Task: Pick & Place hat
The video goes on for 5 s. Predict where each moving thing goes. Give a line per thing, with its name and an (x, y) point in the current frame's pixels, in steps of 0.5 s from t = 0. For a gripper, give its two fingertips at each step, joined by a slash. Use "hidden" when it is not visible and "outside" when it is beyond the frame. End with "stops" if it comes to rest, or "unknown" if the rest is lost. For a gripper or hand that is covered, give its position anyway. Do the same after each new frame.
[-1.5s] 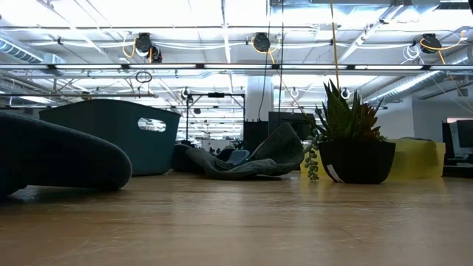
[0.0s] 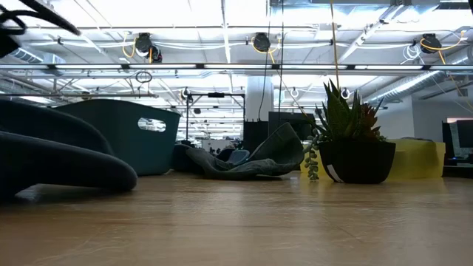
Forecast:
dark green cap: hidden hidden (52, 56) (74, 44) (129, 21) (160, 11) (168, 10) (176, 9) (200, 13) (199, 12) (193, 17)
blue denim cap: (50, 151) (77, 150) (104, 148) (116, 148) stops
robot's left gripper: outside outside (15, 57)/(15, 57) (46, 47)/(46, 47) (129, 17)/(129, 17) (159, 6)/(159, 5) (164, 2)/(164, 1) outside outside outside (194, 1)/(194, 1)

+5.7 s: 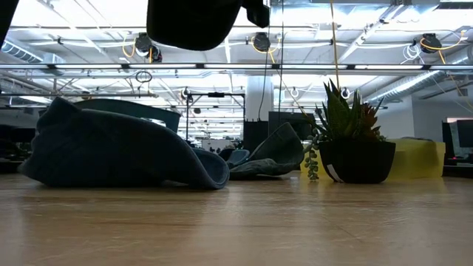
dark green cap: (197, 18) (231, 19) (274, 20) (339, 24) (356, 42) (346, 51) (336, 39) (340, 47) (347, 70) (353, 93) (376, 124)
robot's left gripper: (197, 2)/(197, 2) outside outside outside outside outside outside outside outside outside outside
robot's right gripper: outside/(215, 3) outside (280, 5)/(280, 5) (336, 14)/(336, 14) (351, 29)/(351, 29) (337, 39)/(337, 39) (336, 26)/(336, 26) (337, 27)/(337, 27) (342, 34)/(342, 34) (345, 75)/(345, 75) (349, 99)/(349, 99)

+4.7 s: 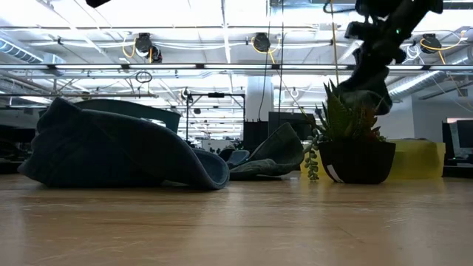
dark green cap: (361, 104) (386, 137) (392, 133) (394, 132) (394, 132) (393, 135) (388, 139) stops
robot's right gripper: (347, 89)/(347, 89) (351, 112)/(351, 111) (360, 114)/(358, 111) (353, 80)/(354, 82) (362, 96)/(362, 96) (359, 126)/(359, 126) (364, 154)/(364, 154) (339, 98)/(339, 98) (302, 10)/(304, 23) outside/(266, 10) outside/(255, 13)

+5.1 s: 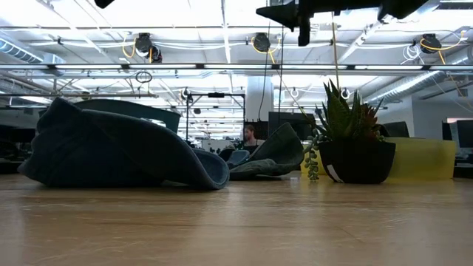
robot's left gripper: outside (135, 3)/outside (115, 29)/outside (115, 26)/outside (113, 27)/outside (152, 31)/outside (157, 29)/outside (161, 31)/outside (162, 28)/outside (173, 22)/outside (181, 44)/outside
robot's right gripper: outside/(256, 13) outside/(258, 17) (253, 10)/(257, 25) (254, 8)/(258, 22) outside/(257, 7) outside outside outside stops

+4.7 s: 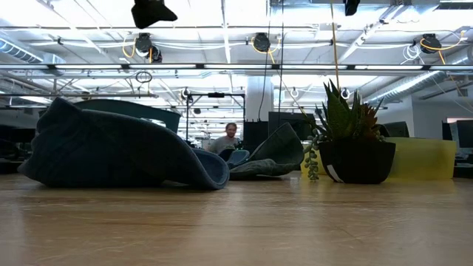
dark green cap: (253, 158) (253, 158) (253, 158) (253, 158) (253, 158) (253, 158) (254, 158) (255, 157) (256, 157) (248, 140) (234, 112)
robot's left gripper: (178, 22)/outside (186, 52)/(186, 7) (218, 62)/(219, 38) (244, 104)/(253, 93) (254, 157)/(265, 159) (246, 163)/(260, 172) (249, 164)/(259, 172) (253, 170)/(256, 171) (251, 175)/(252, 176) (254, 129)/(254, 129) (243, 74)/(244, 74)

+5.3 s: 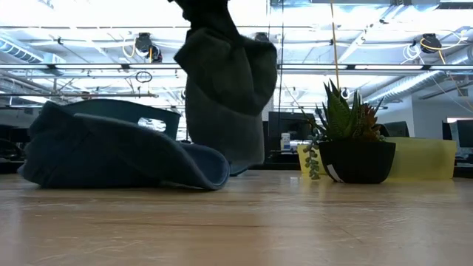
dark green cap: (228, 96) (236, 63) (257, 30) (259, 24) (245, 31) (232, 43) (222, 53) (222, 55) (224, 52) (224, 48) (219, 49)
robot's left gripper: (240, 45)/(241, 45) (246, 18)/(247, 17) outside outside outside (242, 6)/(242, 6) (236, 15)/(236, 15) (235, 15)/(235, 15) (236, 12)/(236, 12) stops
robot's right gripper: outside outside outside outside outside outside/(260, 10) outside/(244, 15) (243, 2)/(248, 29) outside/(245, 25) outside/(232, 20) outside/(232, 21)

